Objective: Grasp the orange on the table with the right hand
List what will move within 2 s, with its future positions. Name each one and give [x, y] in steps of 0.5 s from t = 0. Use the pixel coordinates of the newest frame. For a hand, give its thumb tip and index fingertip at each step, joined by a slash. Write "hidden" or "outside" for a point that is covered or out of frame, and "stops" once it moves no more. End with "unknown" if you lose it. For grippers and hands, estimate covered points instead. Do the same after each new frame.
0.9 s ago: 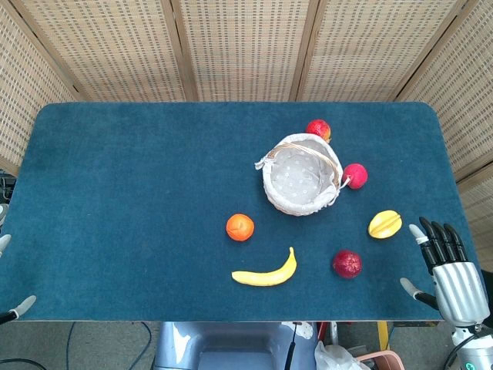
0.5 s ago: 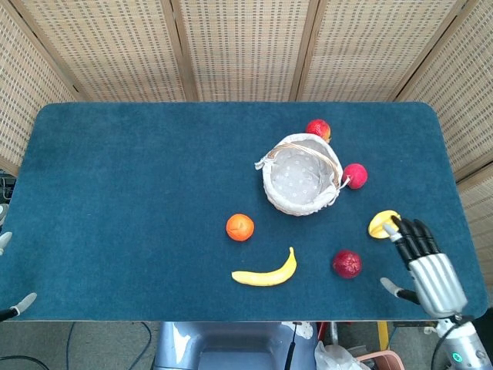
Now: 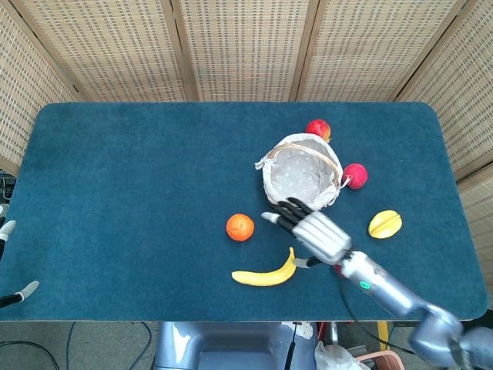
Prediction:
orange: [240, 227] [240, 227] [242, 233] [262, 190] [291, 181]
left robot hand: [38, 282]/[15, 221] [34, 274]/[8, 214] [34, 272]/[10, 212] [33, 274]/[8, 214] [36, 276]/[12, 215]
right robot hand: [293, 261]/[262, 214] [240, 254]/[206, 216] [243, 250]/[221, 224] [259, 206]/[244, 176] [290, 197]/[273, 160]

